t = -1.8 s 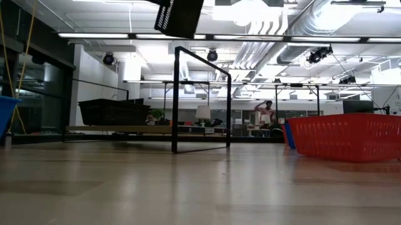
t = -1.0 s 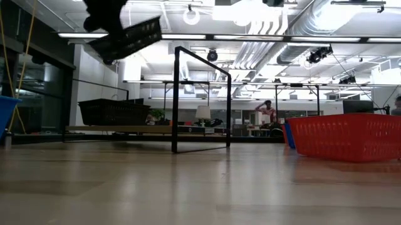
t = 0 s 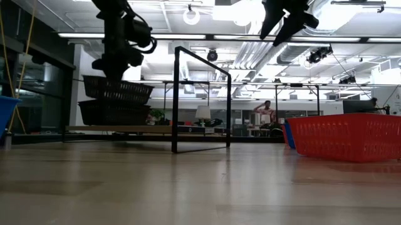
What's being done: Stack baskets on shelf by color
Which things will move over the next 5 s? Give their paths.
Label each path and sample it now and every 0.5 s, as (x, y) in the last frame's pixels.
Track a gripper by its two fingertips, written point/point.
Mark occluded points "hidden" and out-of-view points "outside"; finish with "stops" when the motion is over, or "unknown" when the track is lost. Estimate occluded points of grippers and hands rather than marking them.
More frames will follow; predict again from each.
black plastic basket: (118, 91) (118, 95) (118, 99) (118, 101) (118, 101) (118, 101) (118, 101) (118, 101) (118, 104) (117, 109) (117, 109)
robot's left gripper: (115, 91)/(115, 91) (114, 92)/(114, 92) (119, 92)/(122, 92) (124, 71)/(130, 68) (119, 64)/(119, 64) (124, 80)/(124, 80) (122, 100)/(122, 100) (125, 75)/(125, 75) (115, 89)/(115, 89) (125, 83)/(125, 83) (147, 85)/(147, 85)

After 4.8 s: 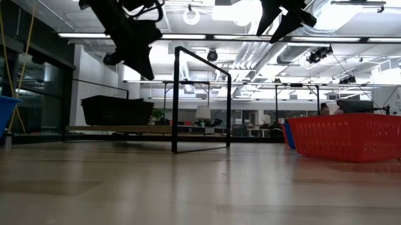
red plastic basket: (350, 137) (350, 137) (350, 137) (350, 137) (350, 137) (350, 137) (350, 137) (350, 137) (350, 137) (328, 91) (291, 14)
robot's left gripper: (153, 80)/(153, 80) (153, 97)/(153, 97) (142, 107)/(142, 107) (135, 114)/(135, 114) (136, 115)/(136, 115) (153, 86)/(153, 86) (152, 7)/(152, 7) (142, 1)/(142, 1) outside outside outside
robot's right gripper: (257, 36)/(269, 43) (257, 36)/(269, 43) (257, 36)/(269, 43) (257, 36)/(269, 43) (257, 36)/(269, 43) (261, 38)/(272, 45) (286, 43)/(294, 50) (366, 96)/(378, 100) (360, 127)/(376, 128) (364, 139)/(371, 140) (300, 34)/(300, 35)

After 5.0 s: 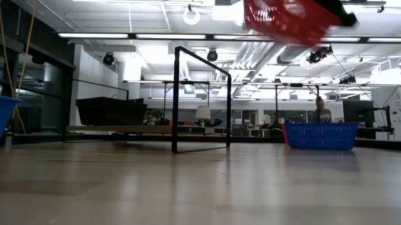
red plastic basket: (291, 14) (229, 0) (164, 46) (158, 80) (154, 97) (152, 103) (150, 112) (150, 112) (150, 112) (143, 112) (137, 112)
robot's right gripper: (300, 34)/(300, 35) (239, 4)/(239, 4) (180, 51)/(180, 51) (173, 86)/(173, 86) (171, 97)/(171, 97) (170, 96)/(170, 96) (161, 89)/(167, 94) (184, 77)/(186, 78) (186, 107)/(186, 107) (173, 108)/(173, 108) (163, 102)/(163, 102)

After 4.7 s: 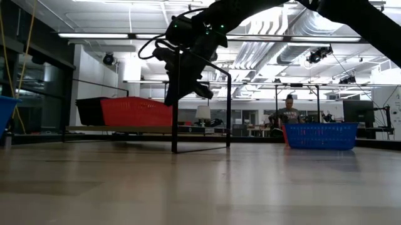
robot's left gripper: outside outside (140, 5)/(140, 5) (95, 74)/(95, 74) (86, 111)/(86, 111) (93, 109)/(94, 109) (94, 105)/(94, 105) (77, 98)/(77, 98) (104, 107)/(104, 107) (110, 106)/(110, 106) (129, 46)/(129, 46)
robot's right gripper: (167, 104)/(167, 104) (176, 99)/(176, 99) (215, 38)/(215, 38) (240, 15)/(240, 15) (242, 15)/(242, 15) (242, 15)/(242, 15) (242, 15)/(242, 15) (242, 15)/(242, 15) (241, 15)/(241, 15) (241, 15)/(241, 15) (269, 30)/(269, 30)

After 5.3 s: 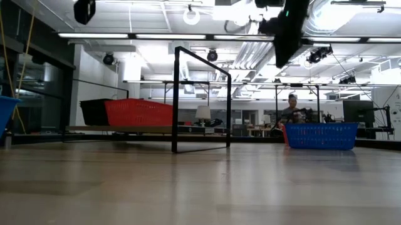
red plastic basket: (303, 134) (303, 134) (303, 134) (303, 132) (276, 90) (219, 62) (177, 58) (165, 78) (161, 76) (155, 83) (152, 88)
robot's left gripper: outside outside outside outside outside (125, 5)/(125, 5) (125, 5)/(125, 5) (121, 1)/(121, 1) stops
robot's right gripper: (277, 69)/(277, 69) (276, 117)/(285, 116) (276, 131)/(286, 129) (285, 133)/(286, 133) (262, 82)/(262, 82) (204, 20)/(204, 20) (151, 25)/(151, 26) (143, 53)/(143, 53) (139, 50)/(139, 50) (132, 60)/(132, 60) (131, 63)/(131, 63)

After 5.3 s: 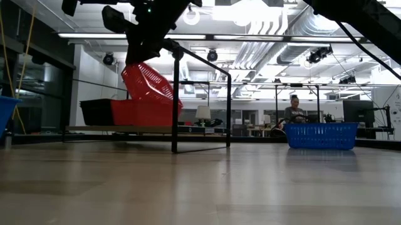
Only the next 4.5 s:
red plastic basket: (151, 89) (147, 100) (143, 109) stops
robot's left gripper: (118, 2)/(118, 2) (118, 2)/(118, 2) (119, 4)/(119, 4) (120, 4)/(120, 4) (129, 1)/outside outside outside outside outside outside
robot's right gripper: (128, 63)/(130, 64) (129, 46)/(145, 52) (178, 54)/(187, 56) (212, 29)/(218, 33) (245, 12)/(252, 29) (253, 3)/(258, 22) (262, 22)/(263, 26) (263, 21)/(263, 21) stops

